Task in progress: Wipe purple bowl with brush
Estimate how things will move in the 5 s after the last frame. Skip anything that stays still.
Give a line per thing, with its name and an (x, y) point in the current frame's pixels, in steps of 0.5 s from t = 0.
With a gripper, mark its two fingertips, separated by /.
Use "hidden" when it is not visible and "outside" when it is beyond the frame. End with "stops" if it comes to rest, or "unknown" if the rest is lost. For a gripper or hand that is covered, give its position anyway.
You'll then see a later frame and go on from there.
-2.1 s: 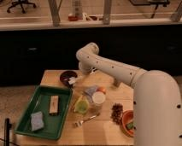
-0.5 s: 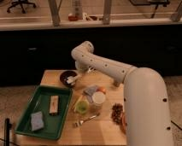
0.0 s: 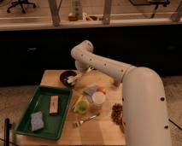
robot's right gripper: (82, 77)/(81, 76) (81, 76)/(81, 76) (81, 76)/(81, 75) (81, 77)/(81, 76) (82, 79)/(81, 78) (82, 79)/(82, 78) (84, 77)/(84, 76) (81, 75)/(81, 74) (77, 75)/(77, 74) (78, 78)/(78, 77) (83, 78)/(83, 77)

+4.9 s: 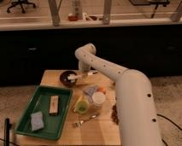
white dish brush: (82, 75) (84, 74) (80, 72) (78, 74) (82, 76) (83, 74) (78, 72) (76, 75) (80, 76) (83, 75) (78, 74)
robot's right gripper: (83, 78)/(83, 77) (84, 76)/(84, 76) (81, 75)/(80, 74) (78, 78)/(78, 77) (84, 79)/(84, 78) (85, 76)/(85, 75) (80, 75)/(80, 74) (76, 77)/(76, 77) (83, 79)/(82, 79) (85, 78)/(84, 77) (80, 76)/(80, 75)

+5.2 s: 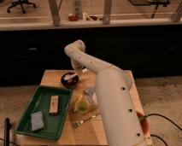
white dish brush: (76, 74) (80, 76) (80, 75) (80, 74) (77, 74) (81, 75) (82, 74) (76, 74) (77, 76) (83, 75) (81, 74)
robot's right gripper: (79, 76)/(78, 76) (81, 79)/(81, 78) (85, 78)/(85, 77) (83, 76)/(82, 75) (78, 77)/(77, 76) (82, 78)/(82, 77) (85, 76)/(85, 75) (78, 76)/(78, 75) (79, 78)/(79, 78) (84, 77)/(84, 77) (83, 76)/(82, 75)

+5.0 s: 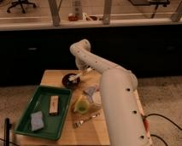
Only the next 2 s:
robot's right gripper: (83, 76)/(82, 75) (79, 78)/(79, 77) stops

